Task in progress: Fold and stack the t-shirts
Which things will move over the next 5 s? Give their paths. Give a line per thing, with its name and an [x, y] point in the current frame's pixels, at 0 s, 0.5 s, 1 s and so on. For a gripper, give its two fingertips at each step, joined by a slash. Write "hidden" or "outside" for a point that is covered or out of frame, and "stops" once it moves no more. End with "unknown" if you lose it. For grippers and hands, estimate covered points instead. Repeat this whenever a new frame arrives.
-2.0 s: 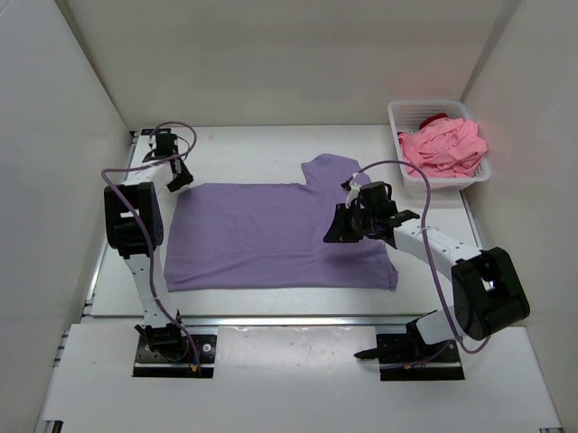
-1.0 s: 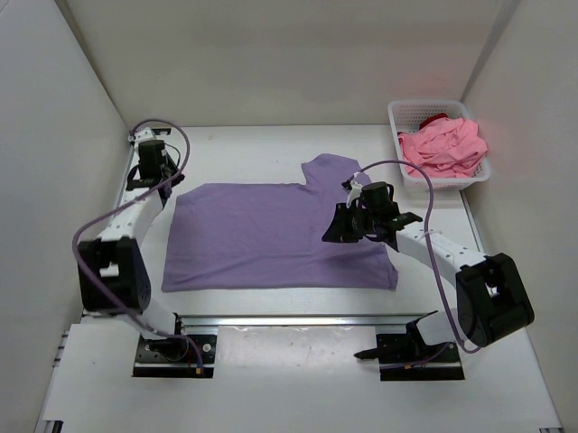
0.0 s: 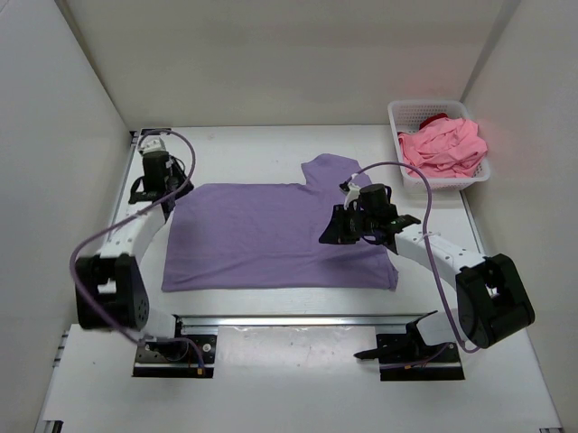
robot's left gripper: [180, 186]/[188, 181] [182, 192]/[192, 186] [189, 202]/[189, 202] [182, 197]/[199, 188] [191, 214]/[195, 212] [191, 229]/[197, 224] [192, 229]/[198, 224] [196, 223]/[196, 222] [194, 201]/[195, 201] [190, 177]/[191, 177] [193, 182]/[193, 181]
robot's right gripper: [319, 240]/[320, 240] [320, 241]/[320, 241] [321, 241]/[321, 241] [320, 243]/[321, 243] [322, 242]/[323, 242] [322, 243]/[323, 243] [322, 243]/[323, 243] [321, 244]/[322, 244] [320, 216]/[322, 216] [346, 159]/[350, 160] [347, 159]/[356, 159]

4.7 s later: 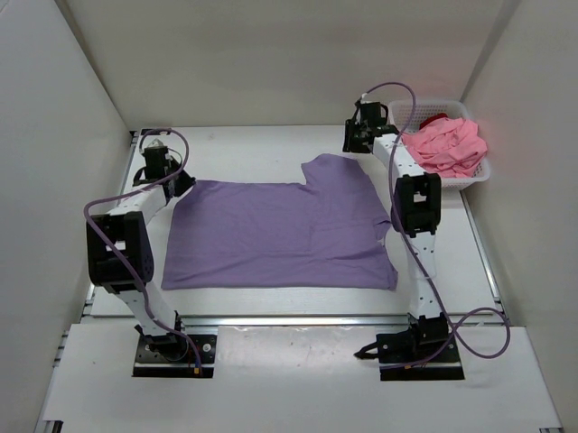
robot's right gripper: [345, 149]/[353, 149] [349, 162]/[349, 162] [333, 166]/[344, 166] [360, 151]/[368, 153] [338, 164]/[348, 165] [340, 161]/[341, 161] [325, 169]/[329, 167] [343, 162]/[357, 161] [340, 169]/[340, 169] [299, 204]/[309, 200] [328, 175]/[340, 174]

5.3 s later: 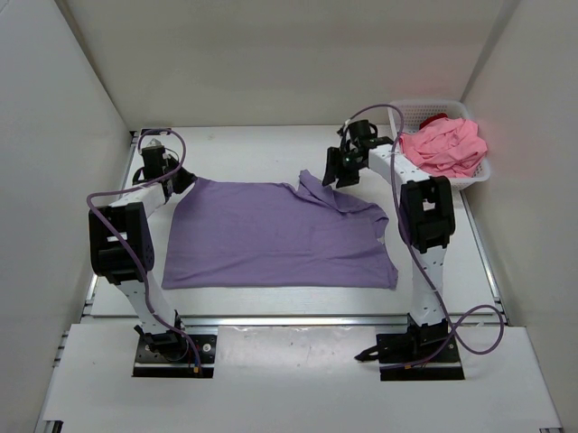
robot's right gripper: [323, 184]/[334, 186] [316, 189]/[324, 192] [312, 179]/[317, 182] [325, 164]/[325, 164] [335, 154]/[335, 154] [339, 163]/[341, 164] [351, 161]/[359, 163] [335, 156]/[343, 159] [341, 154]/[349, 157] [337, 152]/[345, 156] [338, 152]/[343, 155]

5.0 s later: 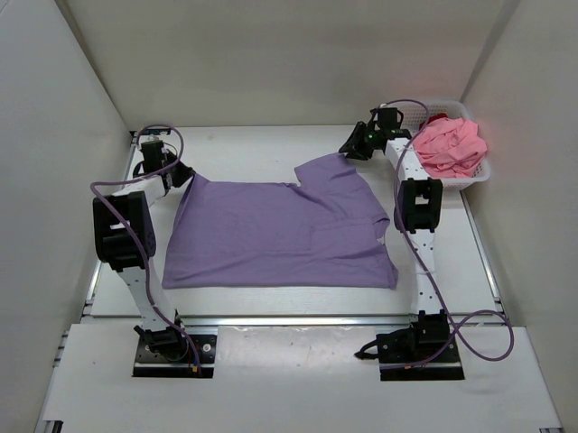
purple t-shirt: [281, 229] [281, 229] [281, 230] [279, 233] [276, 240] [277, 247] stops
robot's left gripper: [193, 172]/[193, 171] [191, 174]/[191, 173] [190, 173]/[191, 172] [182, 183]/[183, 182] [176, 184]/[177, 184] [170, 203]/[171, 202] [171, 223]/[172, 222] [181, 207]/[182, 206] [299, 255]/[299, 255] [284, 236]/[285, 236] [287, 245]/[287, 245]
robot's right gripper: [339, 151]/[344, 155] [337, 155]/[337, 155] [353, 153]/[353, 153] [358, 190]/[358, 190] [370, 206]/[370, 206] [376, 241]/[376, 241] [378, 244]/[378, 244] [386, 263]/[392, 264] [343, 264]/[343, 264] [324, 272]/[330, 271] [332, 266]/[332, 266]

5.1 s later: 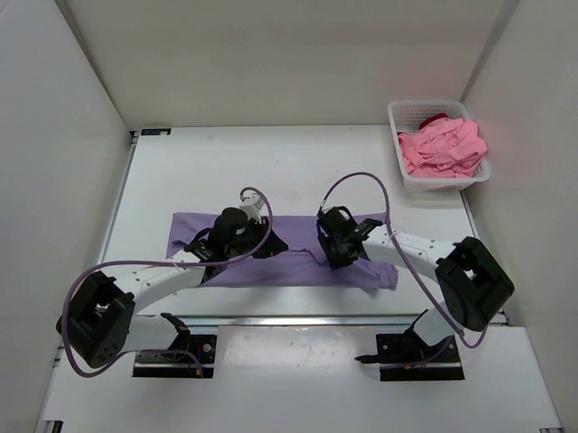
robot's left gripper: [287, 246]/[288, 246] [288, 243]/[289, 243] [292, 254]/[308, 256] [295, 265]/[299, 265] [282, 272]/[286, 272] [283, 273]/[288, 273] [306, 261]/[316, 262] [315, 258]/[322, 259] [317, 271]/[320, 270] [295, 265]/[302, 262] [206, 223]/[211, 218]
robot's right gripper: [332, 267]/[332, 267] [324, 276]/[335, 274] [378, 233]/[386, 237] [380, 228]/[382, 230] [381, 209]/[381, 209] [381, 193]/[387, 196] [374, 215]/[379, 216] [367, 228]/[372, 229] [364, 237]/[369, 238] [359, 249]/[359, 249] [372, 271]/[372, 271]

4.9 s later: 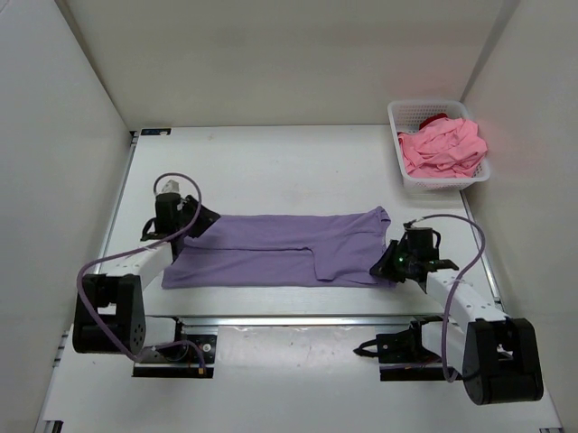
purple t-shirt: [280, 250] [280, 250] [275, 250] [275, 250] [275, 250] [274, 250] [273, 251] [269, 248] [263, 244] [240, 214] [241, 212]
robot's left gripper: [213, 221]/[219, 215] [186, 240]/[188, 237] [172, 240]/[173, 237] [161, 252]/[165, 245] [163, 249]/[166, 243] [163, 244]/[163, 244] [157, 245]/[158, 244] [147, 257]/[161, 231] [226, 228]/[229, 227] [240, 228]/[245, 226] [244, 232]/[247, 231]
robot's right gripper: [371, 271]/[371, 271] [376, 269]/[376, 269] [380, 266]/[380, 266] [350, 248]/[350, 248] [348, 255]/[348, 255] [355, 258]/[355, 258] [361, 260]/[361, 260] [360, 255]/[360, 255] [342, 255]/[342, 255] [297, 170]/[297, 170] [281, 193]/[284, 193]

